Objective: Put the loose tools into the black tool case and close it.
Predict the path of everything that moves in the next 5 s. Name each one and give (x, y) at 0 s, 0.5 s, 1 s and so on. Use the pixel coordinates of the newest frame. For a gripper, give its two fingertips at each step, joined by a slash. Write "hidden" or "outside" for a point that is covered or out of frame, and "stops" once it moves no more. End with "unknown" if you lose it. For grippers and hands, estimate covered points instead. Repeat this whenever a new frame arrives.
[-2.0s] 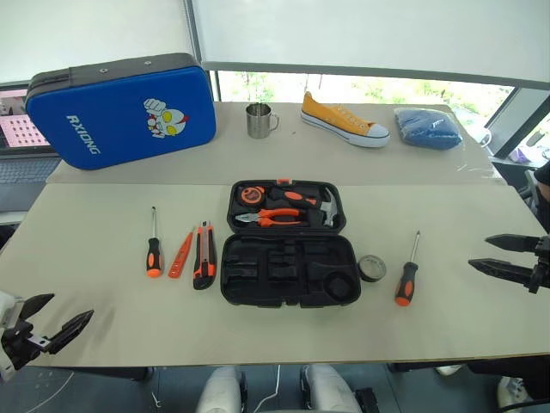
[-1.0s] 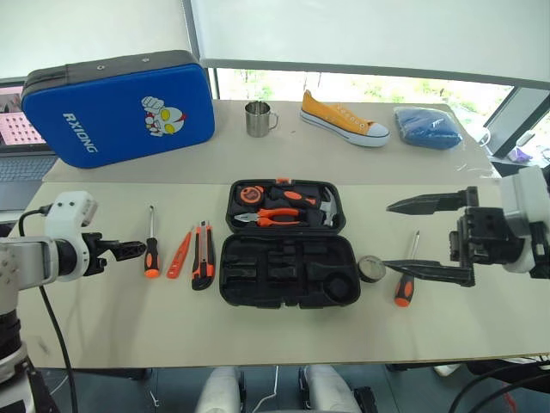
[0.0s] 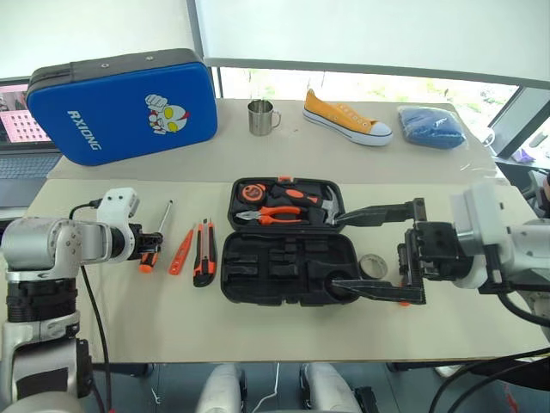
black and orange screwdriver: (156, 240) (255, 212) (284, 239) stops
black and orange screwdriver: (408, 274) (418, 277) (418, 277) (418, 277) (418, 277) (418, 277) (418, 277) (417, 275) (415, 274) (414, 274) (423, 266)
left gripper: (162, 236)/(162, 241) (256, 210)/(254, 217) (274, 236)/(271, 242) (283, 240)/(279, 246) (282, 240)/(278, 247) (284, 239)/(281, 245) (285, 238)/(283, 244) (292, 220)/(287, 243) (299, 202)/(292, 243) (307, 209)/(292, 255) (302, 203)/(290, 251)
right gripper: (334, 219)/(332, 282) (344, 229)/(338, 286) (369, 230)/(353, 282) (370, 227)/(353, 279) (370, 227)/(353, 279) (369, 231)/(353, 283) (368, 236)/(352, 286) (412, 266)/(384, 297) (456, 297)/(415, 308) (436, 290)/(396, 293) (438, 286)/(418, 284)

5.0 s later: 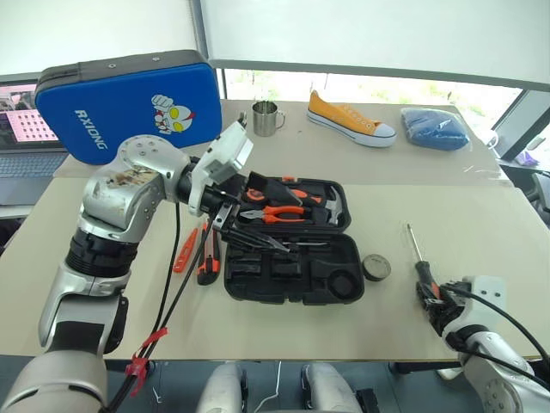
black and orange screwdriver: (423, 266) (397, 191) (308, 254) stops
left gripper: (302, 203)/(290, 251) (271, 206)/(264, 252) (247, 226)/(242, 275) (243, 226)/(239, 275) (243, 225)/(240, 273) (245, 226)/(241, 273) (244, 227)/(240, 274) (242, 224)/(240, 269) (229, 224)/(237, 265) (117, 264)/(148, 287) (145, 241)/(172, 257)
right gripper: (438, 286)/(418, 284) (418, 206)/(405, 218) (329, 247)/(328, 262) (329, 246)/(329, 261) (326, 241)/(325, 260) (315, 233)/(312, 258) (301, 247)/(301, 252) (302, 251)/(302, 256) (307, 215)/(308, 219) (324, 208)/(324, 251) (317, 214)/(317, 266)

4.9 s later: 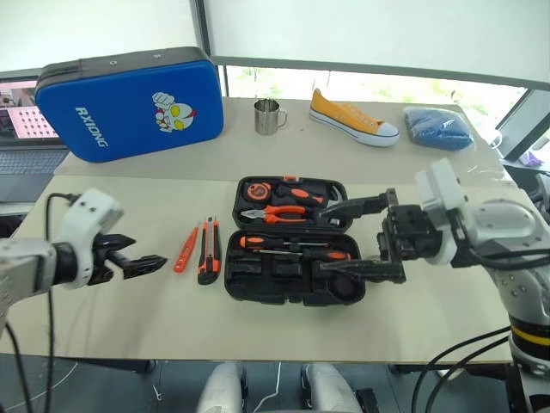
orange voltage tester pen: (187, 250) (187, 250) (187, 250) (182, 244) (210, 247) (248, 253) (265, 256) (267, 258) stops
left gripper: (136, 241)/(168, 259) (183, 239)/(190, 248) (196, 243)/(196, 249) (189, 241)/(186, 247) (213, 244)/(210, 251) (247, 249)/(244, 257) (264, 251)/(260, 262) (269, 247)/(264, 268) (269, 232)/(264, 261) (275, 245)/(274, 250) (276, 257)/(275, 262)
right gripper: (319, 213)/(320, 266) (311, 216)/(305, 268) (310, 214)/(300, 268) (311, 225)/(304, 283) (321, 236)/(313, 292) (333, 246)/(323, 300) (336, 249)/(326, 300) (335, 245)/(324, 296) (335, 243)/(323, 293) stops

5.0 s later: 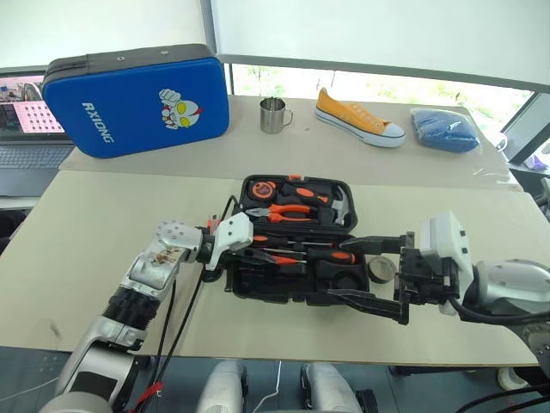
orange and black utility knife: (211, 251) (211, 251) (211, 251) (211, 251) (211, 251) (211, 251) (211, 251) (184, 248) (235, 235) (268, 267) (280, 282)
left gripper: (276, 257)/(275, 262) (278, 257)/(277, 262) (275, 258)/(275, 262) (273, 259)/(272, 263) (154, 240)/(174, 260) (159, 239)/(178, 256) (211, 238)/(215, 246) (197, 234)/(196, 241) (248, 222)/(244, 241) (279, 255)/(275, 275) (288, 272)/(285, 290)
right gripper: (339, 244)/(327, 291) (338, 249)/(326, 296) (337, 247)/(325, 293) (337, 244)/(324, 291) (318, 240)/(313, 290) (313, 242)/(308, 293) (313, 248)/(305, 298) (319, 245)/(310, 295) (328, 253)/(321, 303) (330, 255)/(320, 305) (333, 256)/(322, 307)

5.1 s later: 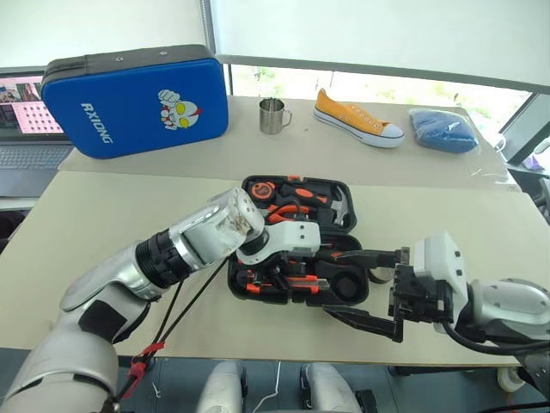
left gripper: (290, 274)/(287, 292) (285, 260)/(281, 279) (278, 244)/(274, 263) (235, 274)/(232, 280) (247, 276)/(243, 281) (254, 273)/(251, 279) (285, 263)/(281, 269) (285, 270)/(281, 276) (278, 267)/(273, 273) (272, 279)/(269, 285) (274, 283)/(271, 288)
right gripper: (334, 256)/(322, 307) (335, 257)/(323, 307) (336, 256)/(325, 305) (336, 254)/(324, 304) (336, 259)/(326, 309) (337, 262)/(327, 311) (337, 262)/(327, 311) (338, 263)/(327, 312) (339, 264)/(328, 312) (340, 269)/(328, 317) (337, 265)/(325, 314)

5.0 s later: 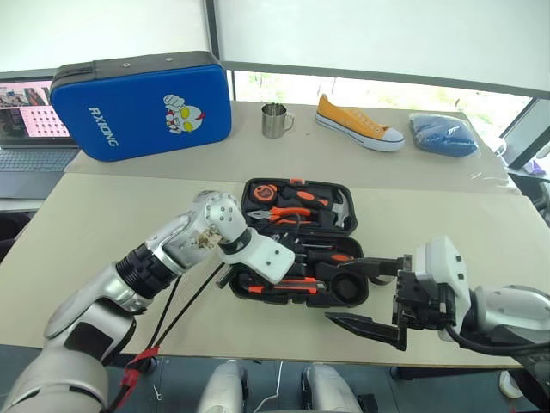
roll of black tape: (379, 269) (379, 269) (379, 269) (379, 269) (380, 269) (369, 242) (347, 267) (346, 289) (345, 292) (346, 293) (348, 298)
left gripper: (274, 283)/(271, 288) (271, 254)/(267, 267) (257, 198)/(255, 244) (278, 194)/(278, 247) (276, 197)/(276, 250) (270, 202)/(268, 254) (272, 200)/(272, 252) (270, 200)/(270, 252) (250, 205)/(252, 248) (214, 230)/(218, 241) (226, 248)/(226, 255)
right gripper: (337, 265)/(325, 314) (365, 268)/(351, 311) (450, 271)/(428, 304) (391, 256)/(382, 292) (379, 269)/(375, 280) (365, 248)/(357, 256) (342, 271)/(337, 281) (343, 277)/(345, 300) (355, 246)/(349, 282) (378, 254)/(375, 259) (367, 258)/(366, 264)

